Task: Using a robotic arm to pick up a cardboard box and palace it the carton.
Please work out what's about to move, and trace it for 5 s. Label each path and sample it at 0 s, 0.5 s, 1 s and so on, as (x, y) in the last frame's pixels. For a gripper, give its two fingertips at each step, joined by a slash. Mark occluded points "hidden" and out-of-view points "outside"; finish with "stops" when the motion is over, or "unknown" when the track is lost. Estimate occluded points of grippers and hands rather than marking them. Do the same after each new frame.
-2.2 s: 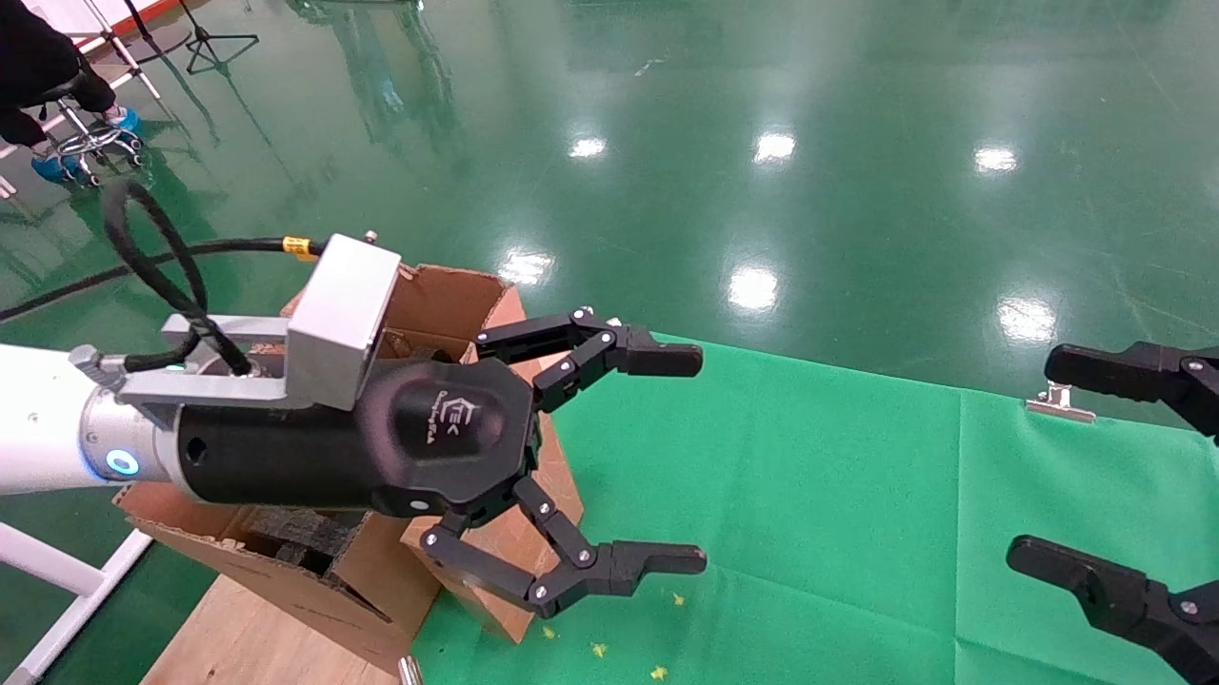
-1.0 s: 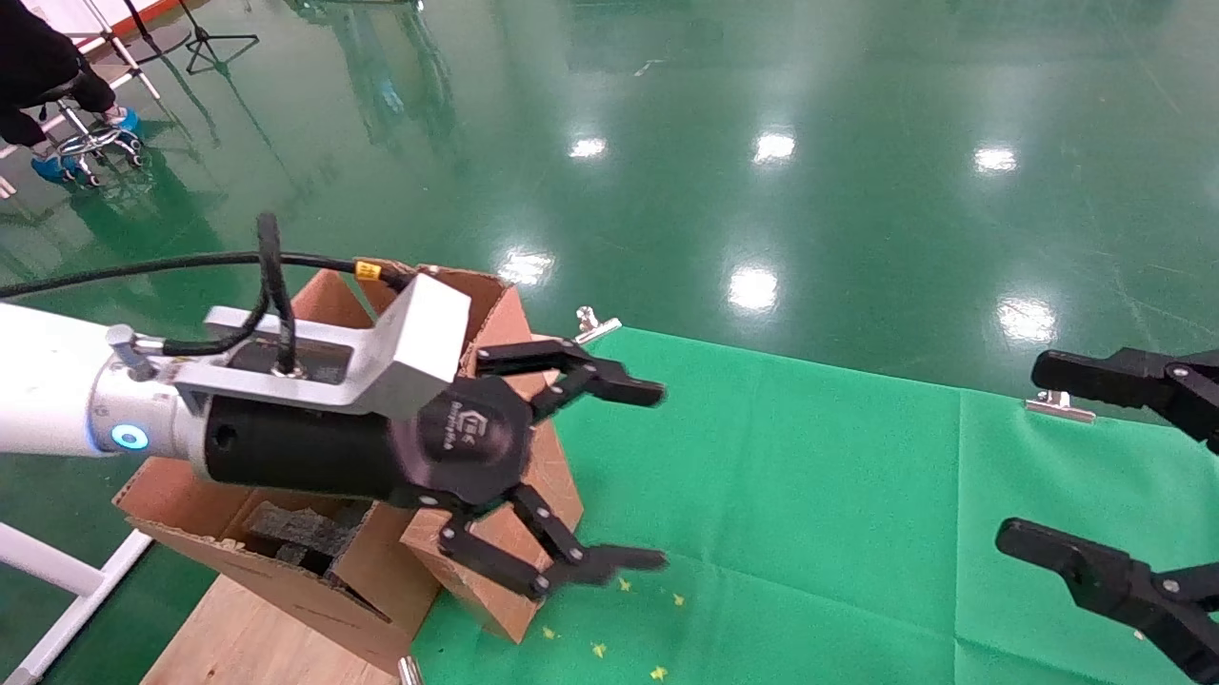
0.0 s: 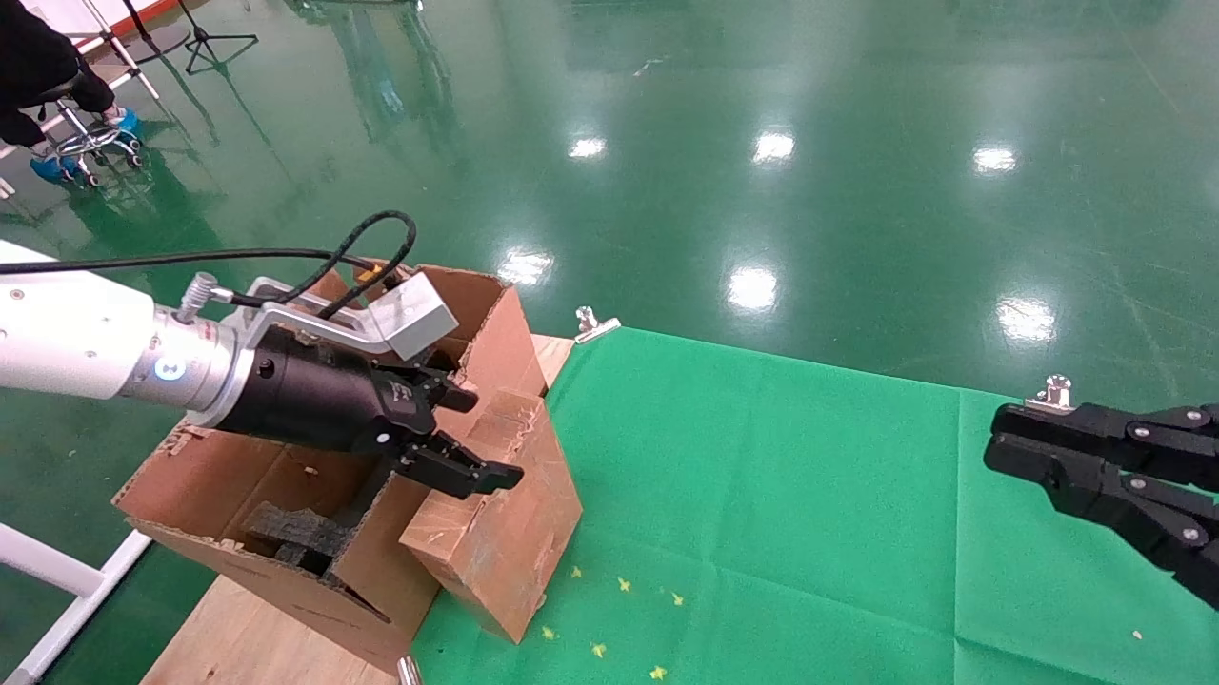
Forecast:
small taped cardboard box: (495, 514) (495, 514) (495, 514) (496, 513) (497, 510) (425, 346) (286, 259) (267, 376) (293, 427) (304, 447) (307, 449)
robot's left gripper: (518, 474)/(489, 410) (520, 487)/(487, 427) (529, 488)/(497, 428) (529, 484)/(499, 430) (530, 469)/(510, 435) (469, 271)/(458, 257) (293, 236)/(281, 228) (267, 327)/(255, 322) (293, 383)/(282, 378) (312, 432)/(302, 427) (314, 437)/(299, 431)
robot's right gripper: (1187, 511)/(1196, 469) (1187, 494)/(1189, 484) (1188, 493)/(1190, 484) (1187, 508)/(1195, 471) (1200, 554)/outside outside outside stops

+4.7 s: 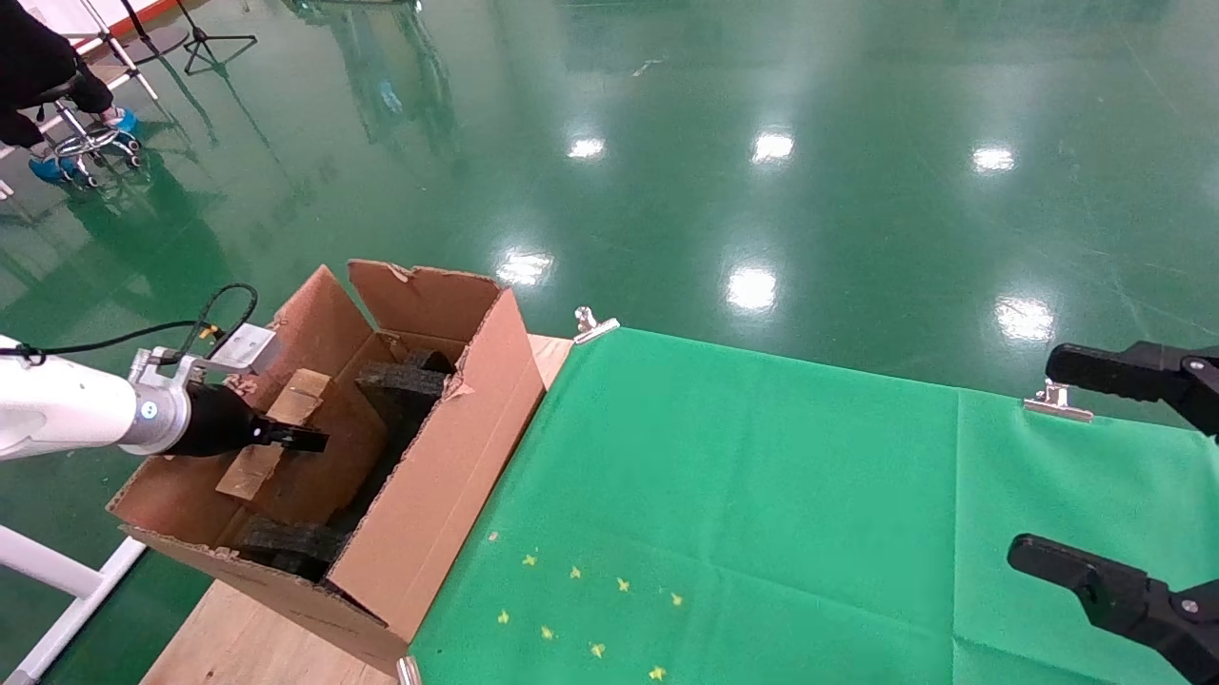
small taped cardboard box: (305, 451) (308, 448) (345, 478) (354, 485) stops
robot's left gripper: (313, 435)/(303, 430) (315, 440)/(295, 431) (332, 420)/(294, 402) (362, 331)/(315, 303) (396, 321)/(350, 288) (484, 320)/(446, 275) (572, 346)/(542, 280) (653, 426)/(636, 317) (697, 558)/(699, 384) (696, 555)/(698, 382) (695, 545)/(695, 377)

